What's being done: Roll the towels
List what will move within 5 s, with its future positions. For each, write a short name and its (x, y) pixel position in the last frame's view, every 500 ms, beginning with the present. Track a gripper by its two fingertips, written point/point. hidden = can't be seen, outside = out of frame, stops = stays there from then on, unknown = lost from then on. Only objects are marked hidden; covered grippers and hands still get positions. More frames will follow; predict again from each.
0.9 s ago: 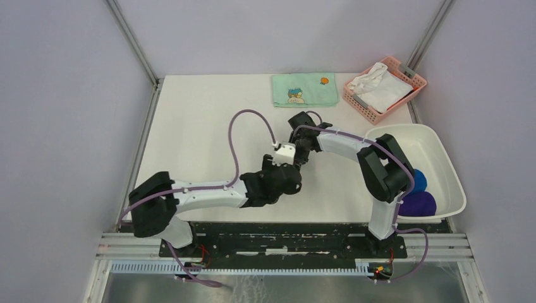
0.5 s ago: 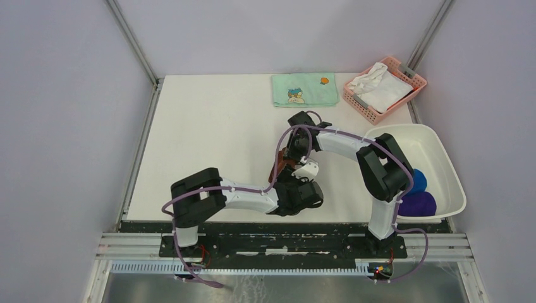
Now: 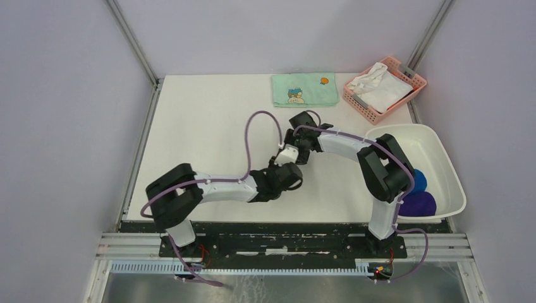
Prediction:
brown rolled towel: hidden hidden (285, 162) (284, 162) (284, 162) (310, 155) (338, 159) (365, 164) (392, 169) (396, 171) (396, 172)
blue rolled towel: (409, 182) hidden hidden (409, 182) (409, 182) hidden hidden hidden (401, 188) (403, 191) (404, 192)
robot's left gripper: (275, 173)/(283, 176) (275, 172)/(281, 172) (279, 172)/(284, 171) (281, 171)/(286, 170) (261, 171)/(277, 168) (209, 137)/(231, 132) (197, 143)/(221, 139) stops
robot's right gripper: (280, 158)/(291, 163) (279, 155)/(292, 163) (278, 155)/(290, 163) (277, 155)/(289, 160) (280, 157)/(290, 159) (305, 151)/(314, 153) (389, 124)/(394, 132) (394, 150)/(397, 158) (395, 164)/(399, 172) (396, 167)/(401, 178) (395, 164)/(403, 181)

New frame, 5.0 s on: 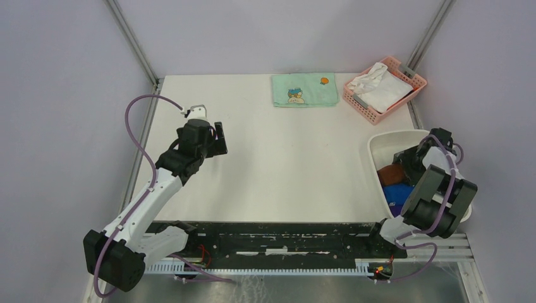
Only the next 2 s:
robot's left gripper: (199, 146)/(222, 142) (198, 144)/(222, 141) (178, 141)/(203, 136) (173, 155)/(197, 148) (175, 156)/(199, 150)
robot's right gripper: (395, 164)/(403, 181) (403, 150)/(414, 173) (383, 130)/(408, 140) (385, 151)/(413, 159) (390, 151)/(418, 161)

